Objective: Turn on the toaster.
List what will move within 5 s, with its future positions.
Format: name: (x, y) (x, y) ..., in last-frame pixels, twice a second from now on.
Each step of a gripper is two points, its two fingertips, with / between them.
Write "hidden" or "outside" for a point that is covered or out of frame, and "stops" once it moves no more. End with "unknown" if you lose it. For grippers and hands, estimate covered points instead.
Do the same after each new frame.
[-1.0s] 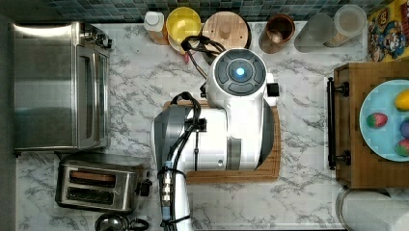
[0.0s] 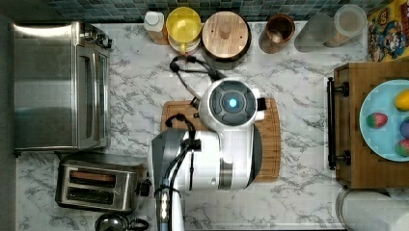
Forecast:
gripper: (214, 119)/(209, 116) (195, 139)/(189, 136) (170, 152)/(164, 149) (168, 170)/(162, 168) (157, 182)/(151, 181) (152, 198)/(147, 198) (150, 192)/(144, 192) (148, 191)/(142, 190) (151, 194)/(145, 193) (152, 192)/(146, 192) (153, 188)/(147, 187)

